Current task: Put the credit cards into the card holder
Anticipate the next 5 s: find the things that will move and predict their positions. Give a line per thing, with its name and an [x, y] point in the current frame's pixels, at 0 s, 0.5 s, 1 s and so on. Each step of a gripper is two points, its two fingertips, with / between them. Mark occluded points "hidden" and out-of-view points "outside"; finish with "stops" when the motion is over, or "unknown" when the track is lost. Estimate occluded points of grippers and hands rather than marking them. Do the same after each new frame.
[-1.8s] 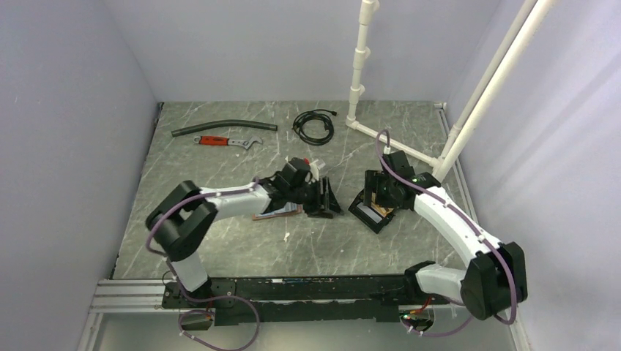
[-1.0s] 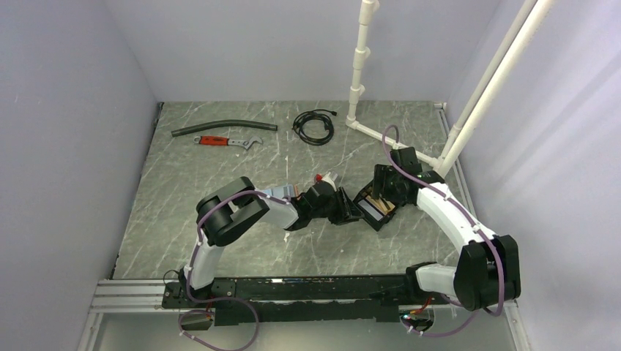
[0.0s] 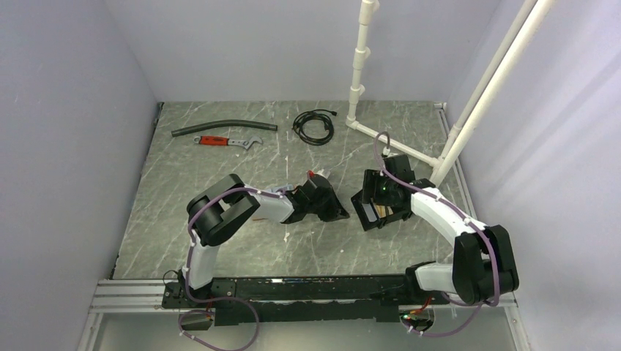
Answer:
silver credit card: [370, 211] [369, 212] [369, 212] [370, 211] [370, 208] [343, 191] [293, 168] [268, 160] [256, 185] [261, 196] [265, 202]
robot's left gripper: [348, 215]/[348, 215] [354, 217]/[354, 217] [356, 216]/[356, 216] [356, 216]/[356, 216] [349, 218]/[354, 215] [307, 197]/[317, 194] [272, 178]/[278, 172] [267, 167]/[267, 167] [251, 190]/[251, 190] [257, 196]/[257, 196] [262, 202]/[262, 202]
robot's right gripper: [361, 198]/[382, 201] [354, 201]/[374, 208] [356, 204]/[367, 209] [364, 205]/[367, 206] [370, 199]/[370, 199] [358, 184]/[358, 184] [292, 161]/[292, 161] [280, 163]/[284, 163] [276, 200]/[277, 200] [287, 201]/[287, 201] [289, 198]/[289, 198]

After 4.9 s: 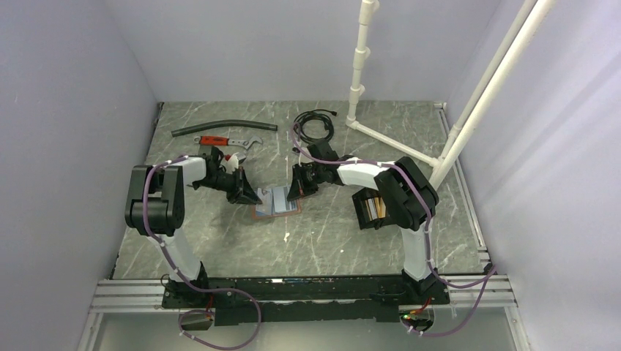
silver credit card: [265, 202] [266, 203] [269, 200] [276, 200] [279, 199] [279, 199] [279, 198] [280, 197] [283, 197] stops
robot's left gripper: [261, 202]/[261, 202] [263, 203]/[263, 203] [264, 201]/[264, 201] [272, 203]/[272, 203] [272, 202]/[272, 202] [272, 201]/[272, 201] [270, 198]/[270, 198] [275, 199]/[275, 199] [272, 201]/[279, 198] [279, 200]/[289, 198] [279, 197]/[291, 195]

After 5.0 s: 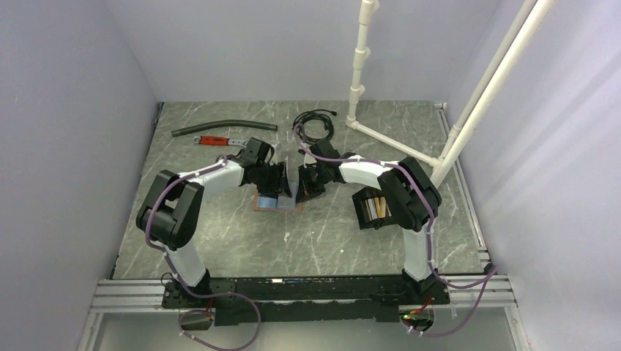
black card box: [382, 207] [382, 207] [386, 209] [384, 209] [380, 210] [376, 208] [374, 205] [371, 200] stops
robot's left gripper: [280, 197]/[291, 195] [258, 189]/[280, 186] [296, 193]/[311, 187] [346, 211]/[358, 206] [356, 212]/[362, 210] [351, 206]/[357, 206] [350, 207]/[356, 205] [346, 203]/[351, 200] [343, 204]/[348, 202] stops
robot's right gripper: [296, 201]/[296, 201] [318, 188]/[334, 183] [373, 205]/[394, 213] [370, 200]/[388, 207] [359, 200]/[372, 204] [363, 199]/[382, 202] [368, 199]/[389, 201] [356, 194]/[379, 193] [349, 192]/[365, 195] [364, 193]/[384, 189] [371, 197]/[379, 194]

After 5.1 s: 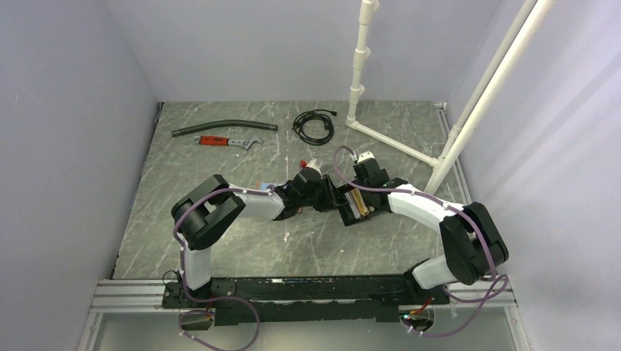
black credit card: hidden hidden hidden hidden [326, 174] [288, 195] [281, 194] [282, 195] [280, 194] stops
robot's left gripper: [341, 204]/[347, 202] [341, 203]/[346, 201] [341, 205]/[346, 202] [349, 208]/[356, 203] [299, 204]/[316, 195] [259, 199]/[262, 197] [261, 203]/[261, 203] stops
robot's right gripper: [372, 196]/[378, 194] [383, 188]/[387, 187] [380, 192]/[382, 191] [384, 172]/[384, 172] [340, 171]/[340, 171] [280, 199]/[280, 199] [282, 194]/[282, 194] [283, 196]/[283, 196] [279, 195]/[279, 195] stops

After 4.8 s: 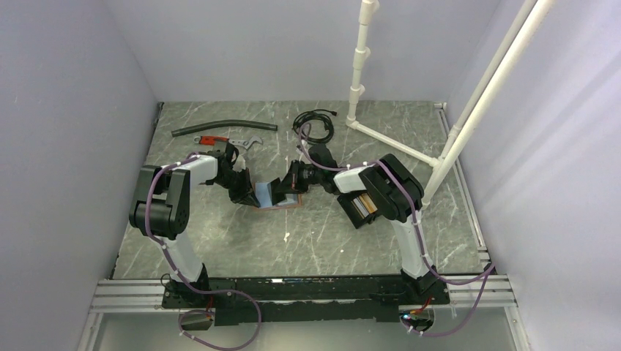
brown card holder with blue sleeves: [278, 195] [279, 195] [281, 196] [287, 197] [292, 197] stops
silver credit card: [287, 194] [288, 194] [291, 194] [296, 193] [300, 193] stops
black credit card: [277, 191] [278, 193] [281, 194] [288, 196] [293, 195] [295, 194] [295, 193] [291, 195] [284, 200] stops
robot's left gripper: [259, 205]/[259, 205] [259, 205]/[259, 205] [256, 191]/[256, 191] [256, 199]/[257, 199] [272, 194]/[272, 194] [274, 200]/[274, 200] [274, 201]/[274, 201] [274, 201]/[274, 201] [274, 201]/[274, 201] [262, 199]/[273, 196] [264, 218]/[280, 205]
robot's right gripper: [276, 191]/[276, 191] [270, 189]/[274, 191] [268, 191]/[278, 191] [272, 194]/[286, 193] [276, 195]/[290, 193] [280, 196]/[294, 194] [288, 190]/[300, 189] [295, 190]/[299, 189] [288, 200]/[291, 200] [291, 198]/[301, 196] [308, 187]/[317, 185]

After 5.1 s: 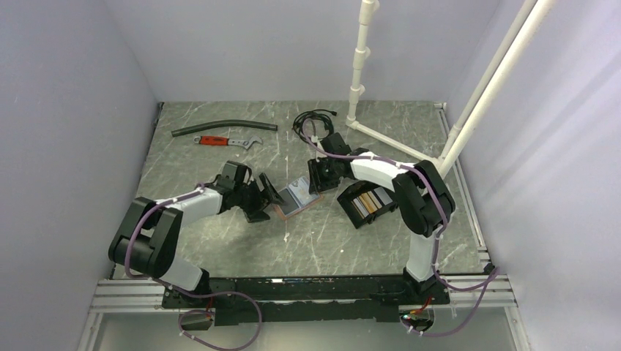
robot's left gripper: [270, 216]/[285, 203] [279, 208]/[291, 194] [280, 194]/[293, 182] [285, 199]/[294, 192] [286, 202]/[292, 198] [286, 203]/[294, 200] [287, 197]/[292, 194] [289, 193]/[289, 193] stops
robot's right gripper: [310, 191]/[317, 190] [308, 193]/[313, 192] [290, 205]/[297, 205] [316, 182]/[326, 184] [309, 195]/[318, 198] [300, 186]/[310, 188] [302, 188]/[304, 188] [300, 187]/[302, 187] [299, 187]/[301, 187] [299, 187]/[302, 187] [307, 190]/[320, 188]

